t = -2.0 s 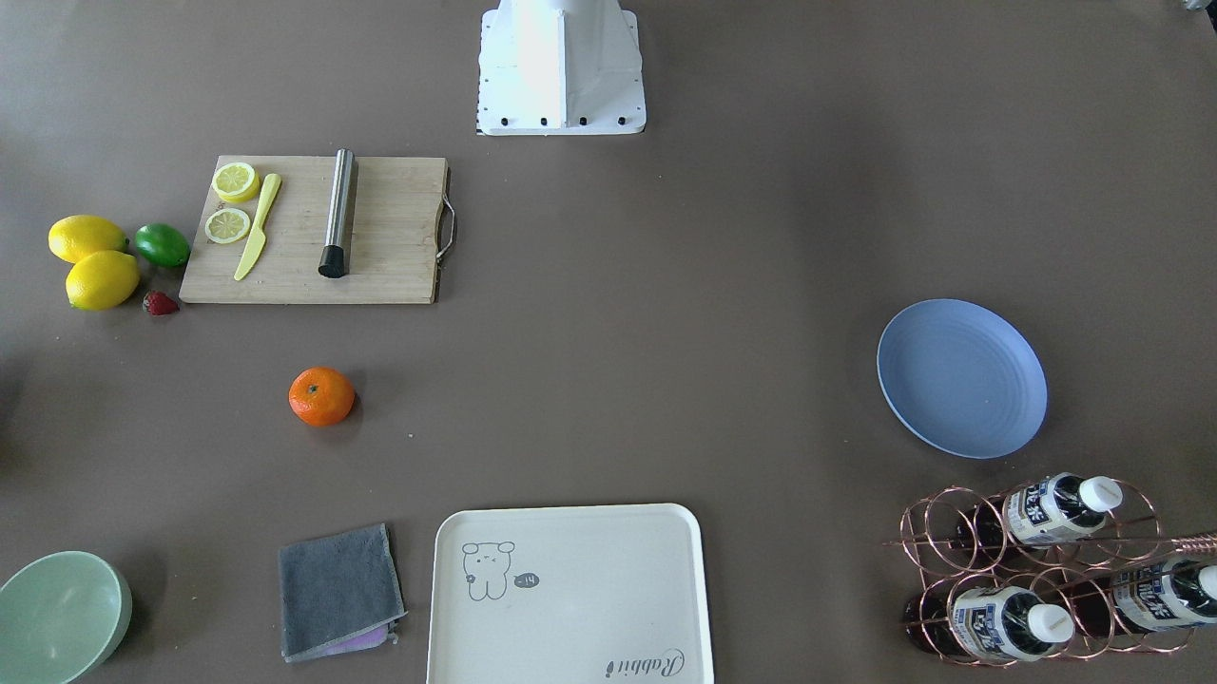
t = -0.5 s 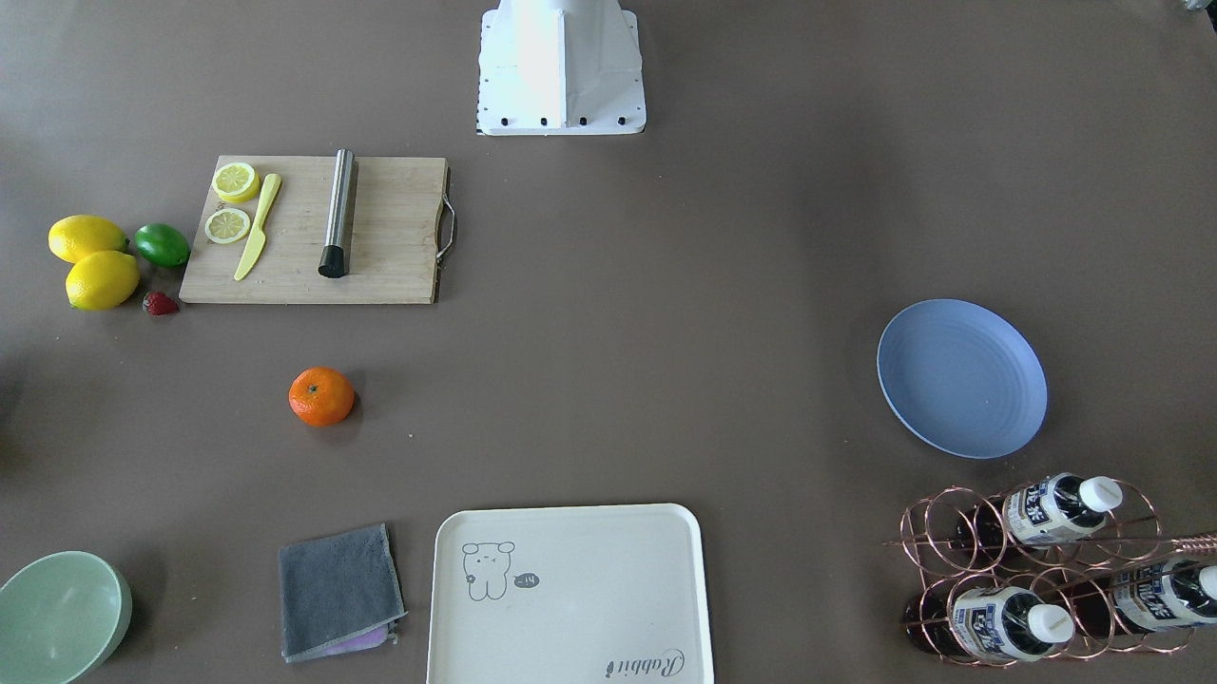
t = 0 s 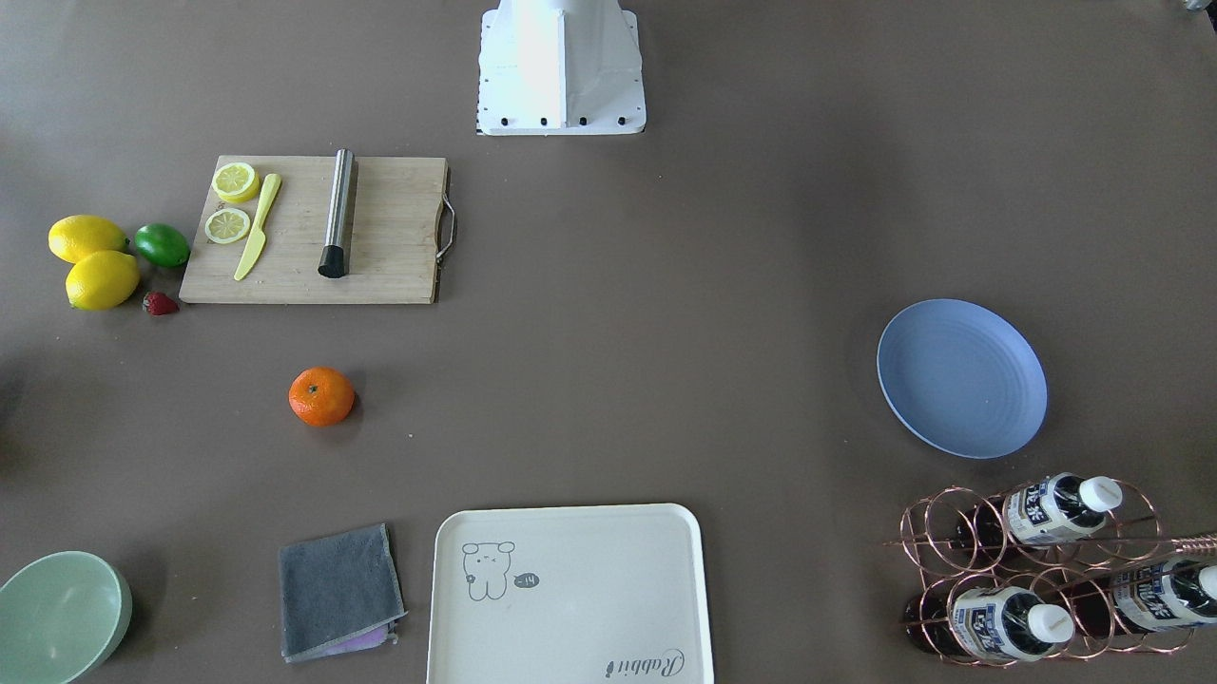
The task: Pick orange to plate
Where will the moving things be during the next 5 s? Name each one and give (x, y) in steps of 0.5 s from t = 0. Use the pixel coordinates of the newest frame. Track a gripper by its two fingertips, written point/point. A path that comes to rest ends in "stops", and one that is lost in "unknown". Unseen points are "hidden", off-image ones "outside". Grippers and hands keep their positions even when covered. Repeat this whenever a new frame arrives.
robot's left gripper: outside outside outside outside outside outside outside outside outside/(1213, 250) (1153, 335)/(1089, 325) (1075, 387)/(1012, 378)

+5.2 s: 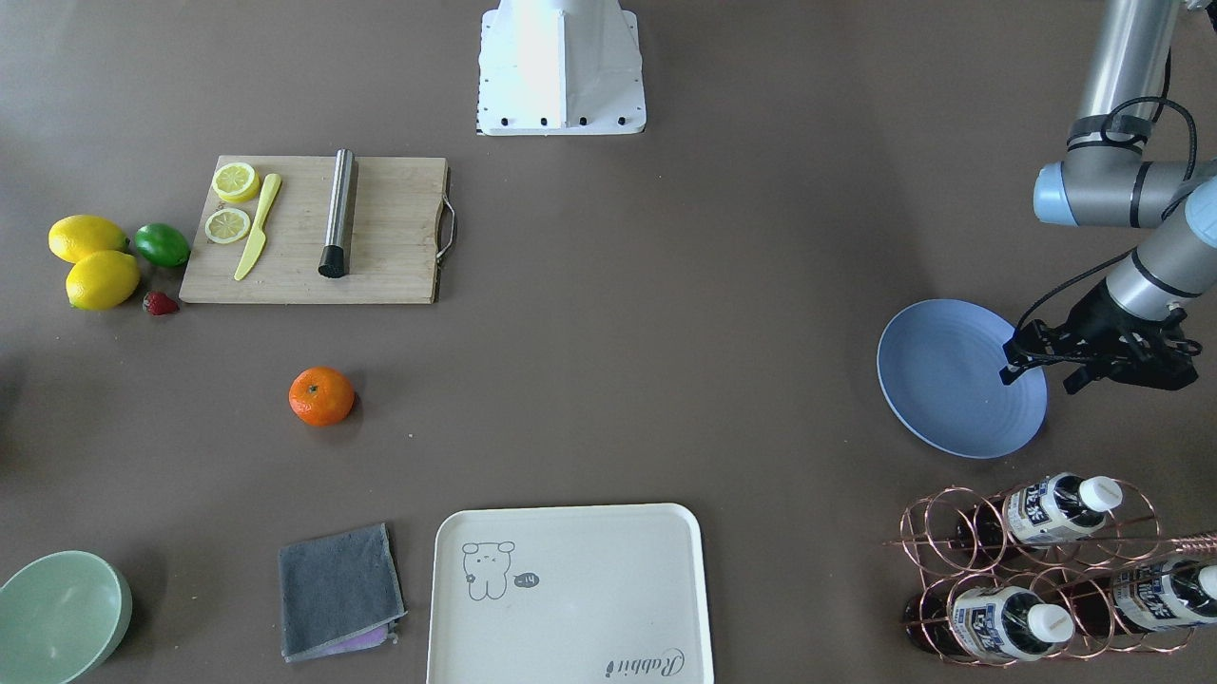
blue plate: (962, 378) (971, 368) (980, 359) (953, 350) (827, 344) (700, 339) (613, 333) (569, 329) stops
robot's left gripper: (1070, 389)/(1008, 379) (1048, 389)/(1018, 384) (1034, 380)/(1031, 379) (1069, 347)/(1067, 346) (928, 315)/(926, 315) (773, 316)/(771, 316) (684, 310)/(682, 310) (647, 305)/(645, 305) (664, 308)/(635, 311) (680, 300)/(624, 305) (683, 301)/(627, 307)
robot's right gripper: outside outside outside outside outside (132, 348)/(60, 351) (266, 357)/(195, 358) (300, 354)/(228, 356) (336, 347)/(266, 349) (352, 368)/(281, 368) (354, 385)/(284, 383)

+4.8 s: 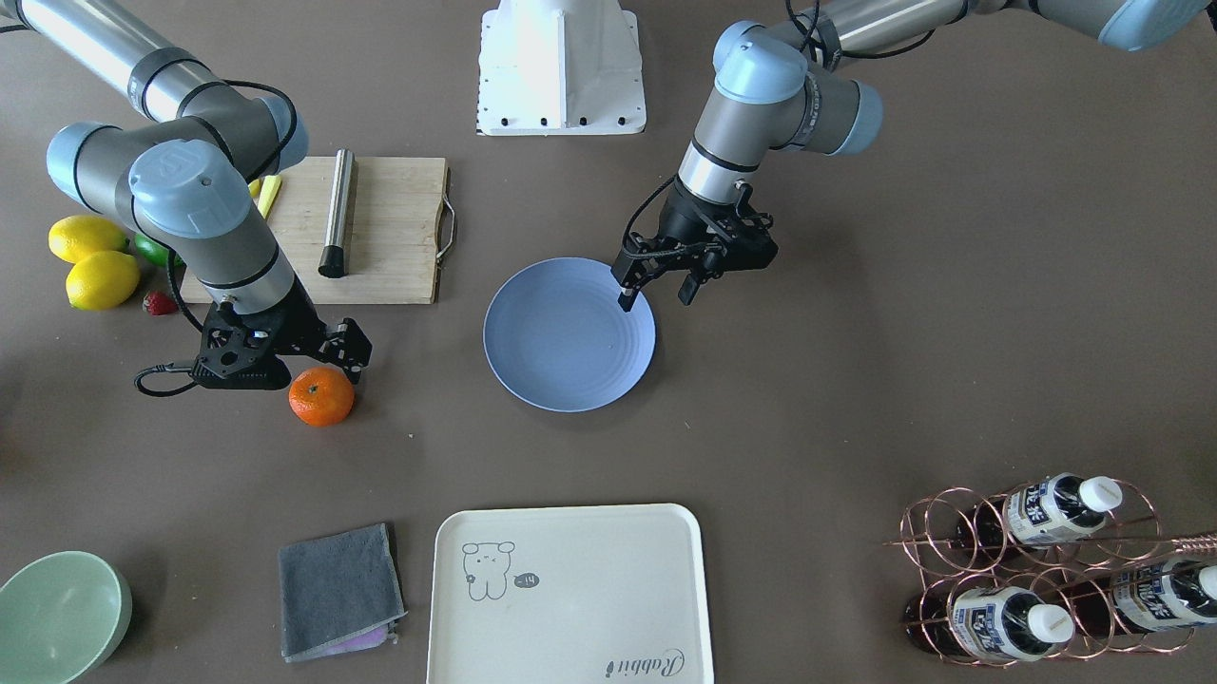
orange: (321, 397) (319, 398) (324, 396) (395, 360) (467, 324) (534, 292) (548, 305) (563, 318) (572, 327) stops
robot's left gripper: (682, 301)/(626, 306) (684, 302)/(628, 308) (695, 308)/(639, 315) (783, 316)/(721, 315) (949, 305)/(880, 299) (1084, 311)/(1014, 307) (1161, 303)/(1093, 295) (1178, 297)/(1111, 287) (1181, 285)/(1118, 274) outside/(1175, 252) outside
robot's right gripper: (356, 378)/(286, 377) (354, 387)/(285, 385) (355, 392)/(302, 391) (394, 355)/(337, 356) (488, 293)/(434, 298) (562, 285)/(511, 291) (579, 316)/(529, 322) (594, 316)/(544, 323) (594, 307)/(523, 314) (376, 273)/(287, 281) (43, 275)/outside

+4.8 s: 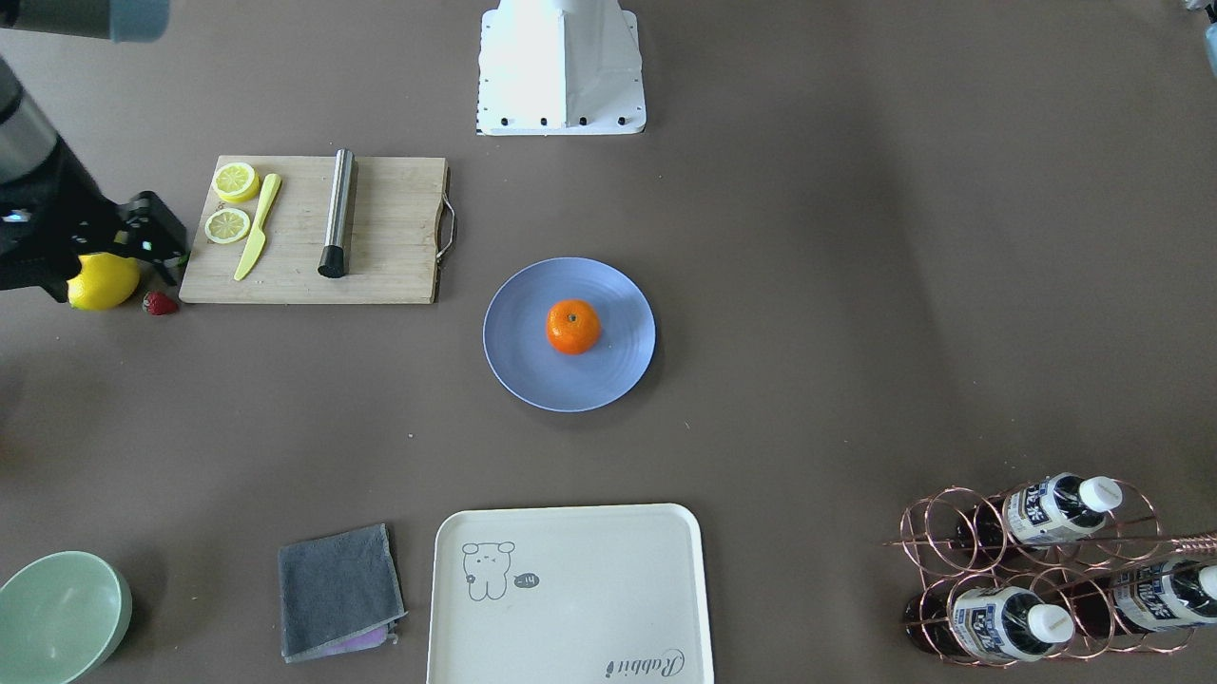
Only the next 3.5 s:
robot's right gripper: (178, 280)/(79, 295) outside outside outside outside outside outside outside

